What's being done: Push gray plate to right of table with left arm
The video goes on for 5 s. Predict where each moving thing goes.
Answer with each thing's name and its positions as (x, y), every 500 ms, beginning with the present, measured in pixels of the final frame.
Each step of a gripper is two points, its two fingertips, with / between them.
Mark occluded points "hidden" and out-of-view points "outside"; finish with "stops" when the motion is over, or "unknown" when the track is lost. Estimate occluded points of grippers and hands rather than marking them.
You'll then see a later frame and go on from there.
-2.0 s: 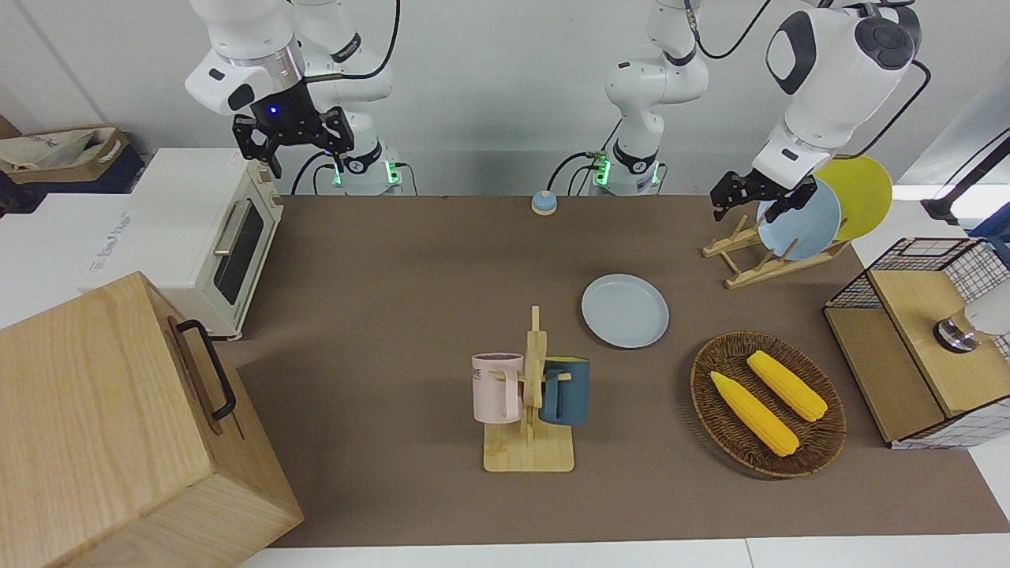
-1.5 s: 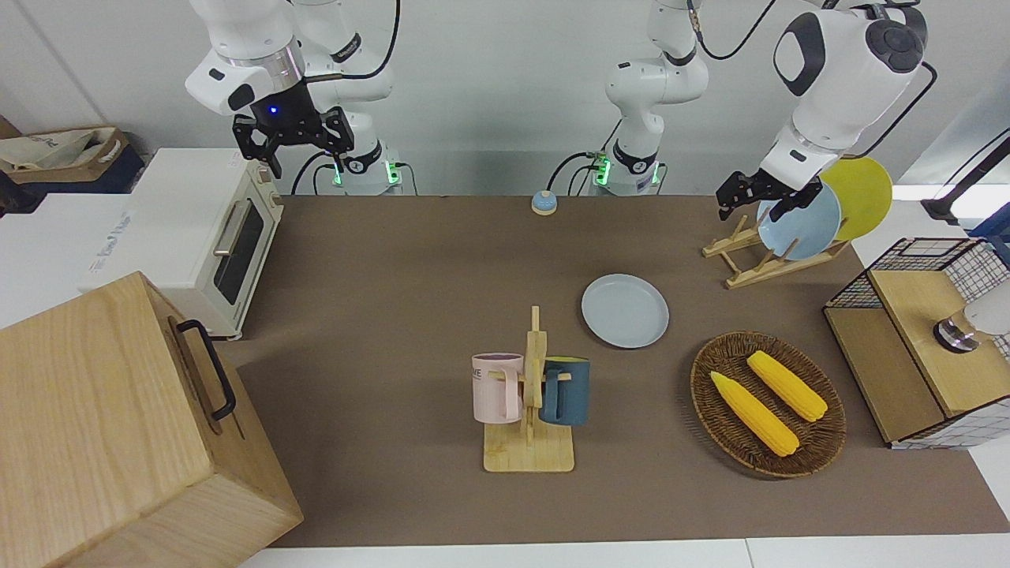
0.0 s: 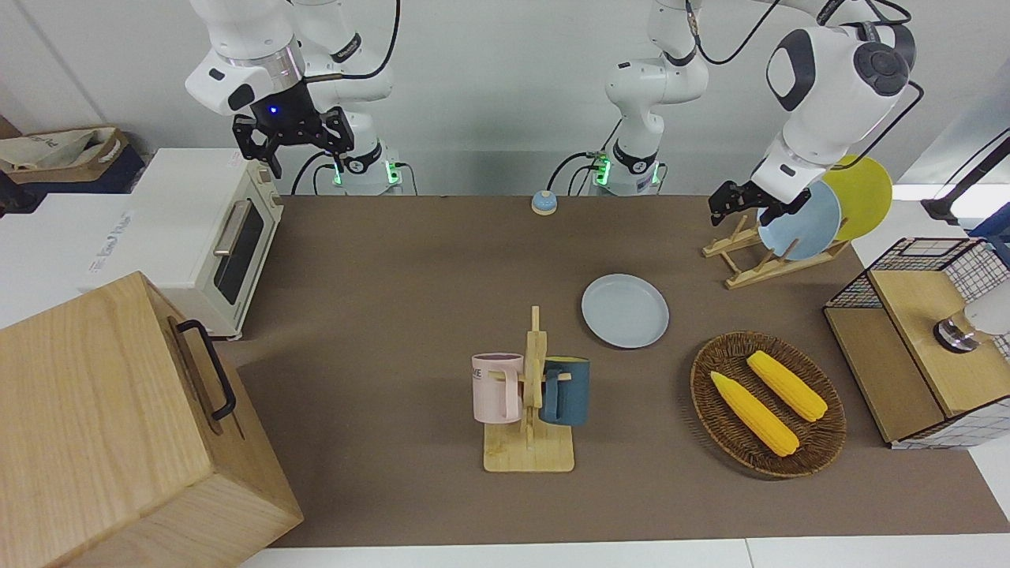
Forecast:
robot's left gripper: (703, 231)/(746, 231) (697, 242)/(737, 240) (681, 257)/(718, 252) (658, 265)/(693, 258) (654, 271)/(687, 262) (651, 280)/(683, 270) (643, 288)/(673, 277) (642, 288)/(671, 278) (645, 289)/(661, 283) (651, 288)/(652, 287) (643, 288)/(644, 288)

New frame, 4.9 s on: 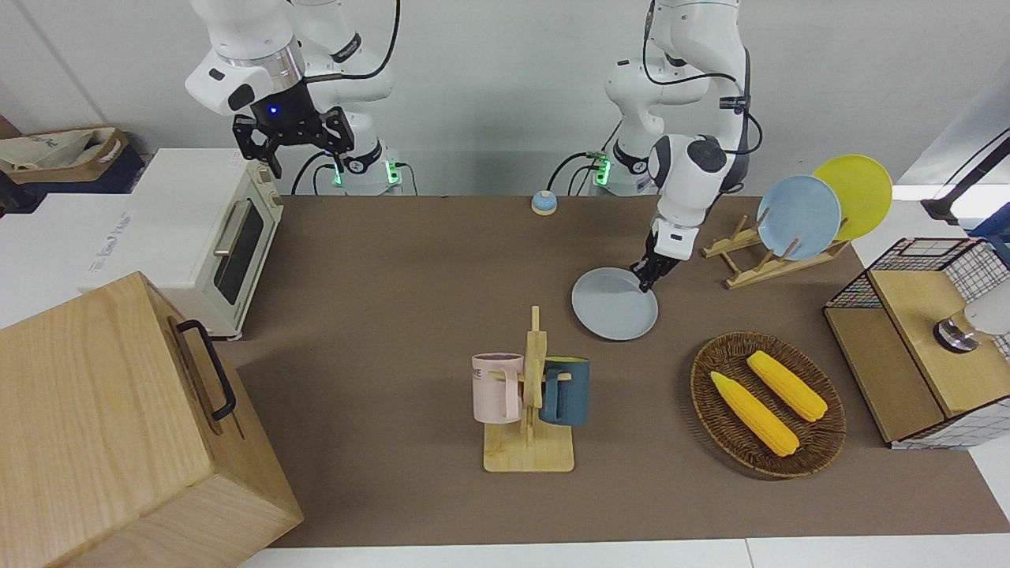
gray plate: (614, 305) (578, 303) (546, 303) (522, 301) (503, 305) (452, 306) (421, 298) (404, 297) (387, 297) stops
robot's left gripper: (645, 288)/(646, 288) (615, 286)/(616, 286) (582, 285)/(583, 284) (549, 281)/(550, 281) (519, 284)/(520, 283) (481, 283)/(482, 282) (457, 278)/(458, 277) (440, 275)/(441, 275) (423, 276)/(424, 276) (414, 275)/(416, 274) (407, 282)/(427, 273)

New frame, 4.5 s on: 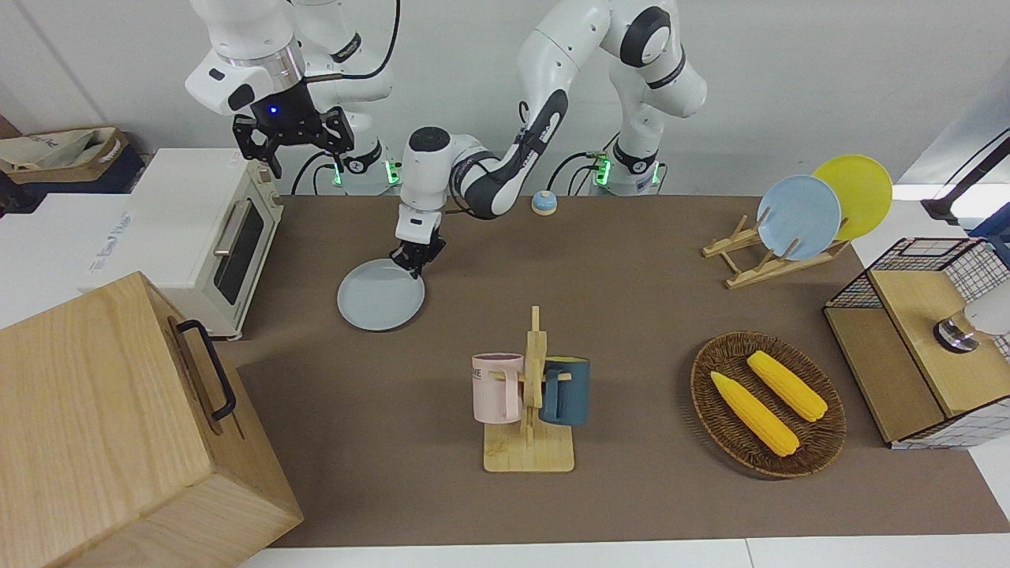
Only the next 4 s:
robot's left gripper: (414, 275)/(416, 274) (407, 282)/(427, 273) (406, 287)/(439, 272) (437, 289)/(475, 275) (500, 279)/(541, 264) (581, 258)/(627, 245) (670, 251)/(719, 245) (732, 244)/(781, 244) (707, 223)/(755, 225)

